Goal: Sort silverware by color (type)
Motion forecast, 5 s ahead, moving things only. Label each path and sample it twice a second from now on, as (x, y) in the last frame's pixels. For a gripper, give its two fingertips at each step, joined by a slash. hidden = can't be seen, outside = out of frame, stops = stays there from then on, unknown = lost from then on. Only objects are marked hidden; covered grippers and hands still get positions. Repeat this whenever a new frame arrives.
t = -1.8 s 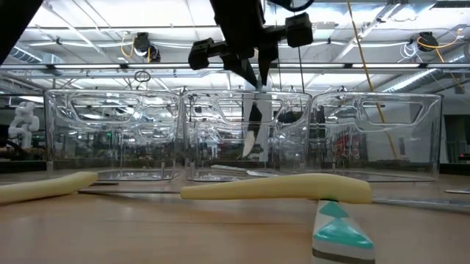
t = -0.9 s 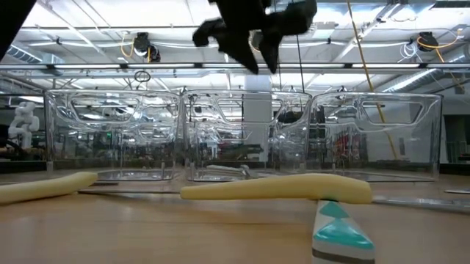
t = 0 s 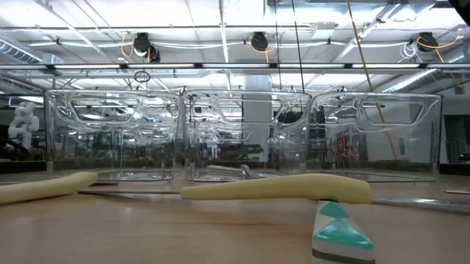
yellow-handled knife: (246, 190) (246, 190) (246, 190) (245, 187) (245, 187) (248, 169) hidden hidden hidden (350, 28) (364, 75)
robot's right gripper: outside (391, 11)/(371, 36) (272, 149)/(278, 148) (257, 201)/(266, 194) (256, 225)/(262, 220) (258, 189)/(262, 187) (295, 73)/(296, 79) outside outside (345, 29)/(349, 30) (361, 88)/(365, 88)

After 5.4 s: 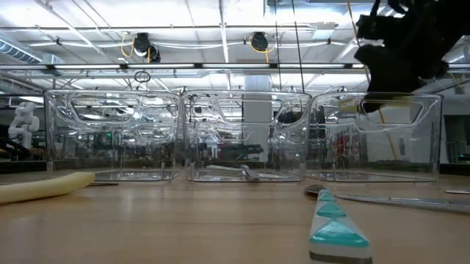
yellow-handled knife: (366, 106) (363, 124) (369, 146) (375, 168) (376, 172) stops
robot's left gripper: outside outside outside outside outside outside outside (186, 24)/outside (177, 32)/outside (177, 34)/outside (172, 46)/(146, 2)
robot's right gripper: (360, 115)/(364, 114) (359, 131)/(364, 129) (353, 121)/(362, 119) (345, 31)/(349, 42) outside outside outside outside outside outside outside

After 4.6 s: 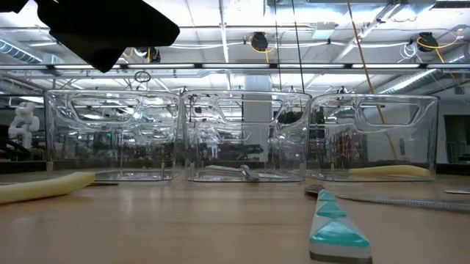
yellow-handled knife: (419, 203) (416, 199) hidden hidden hidden hidden hidden hidden (359, 90) (360, 114) (357, 133)
robot's left gripper: (176, 36)/outside (172, 46)/(146, 2) (171, 47)/(146, 4) (182, 53)/(162, 16) (215, 71)/(209, 52) (220, 92)/(211, 83) (217, 100)/(208, 92) (216, 98)/(209, 87) (220, 95)/(214, 82) (221, 93)/(217, 78) (220, 94)/(217, 77)
robot's right gripper: outside outside outside outside outside outside (324, 1)/(328, 2) (355, 51)/(359, 53) (366, 107)/(371, 108) (367, 120)/(372, 120) (370, 127)/(377, 127)

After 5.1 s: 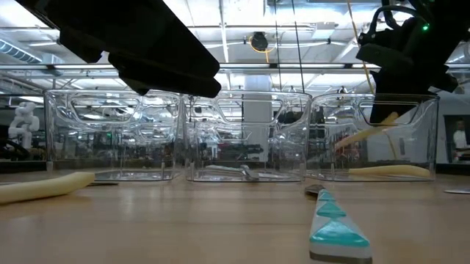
yellow-handled knife: (357, 137) (366, 171) stops
yellow-handled knife: (44, 188) (44, 188) (44, 188) (44, 188) (46, 187) (49, 186) (53, 186) (61, 186) (68, 180) hidden hidden
robot's left gripper: (220, 94)/(217, 77) (219, 95)/(217, 78) (196, 108)/(185, 94) (157, 133)/(139, 126) (73, 130)/(55, 126) (56, 139)/(53, 134) (46, 192)/(47, 200) (60, 197)/(57, 207) (71, 200)/(67, 205) (93, 36)/(79, 24) outside
robot's right gripper: (369, 127)/(377, 127) (366, 125)/(373, 125) (345, 76)/(349, 80) (385, 34)/(382, 42) (392, 20)/(388, 31) (392, 20)/(388, 31) (392, 21)/(387, 31) (392, 20)/(388, 31) (392, 21)/(387, 31) outside outside

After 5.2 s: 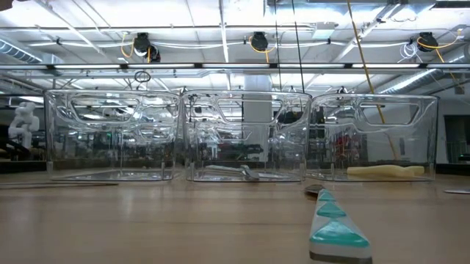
yellow-handled knife: hidden hidden hidden hidden (25, 11) (31, 14) hidden hidden hidden (332, 51) (341, 71)
robot's right gripper: outside outside outside outside outside outside outside outside outside (366, 14)/(366, 14) (351, 38)/(352, 37)

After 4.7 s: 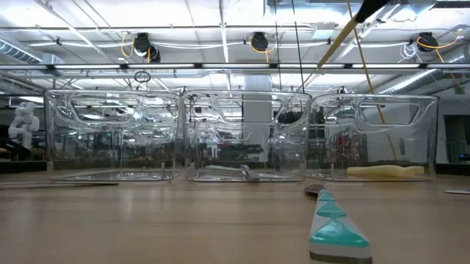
yellow-handled knife: (332, 51) (347, 85) (361, 119) (358, 146) (354, 172) stops
robot's right gripper: (356, 26)/(357, 25) (356, 51)/(357, 49) (372, 88)/(373, 84) (378, 102)/(382, 94) (378, 36)/(380, 39) outside outside outside outside outside outside

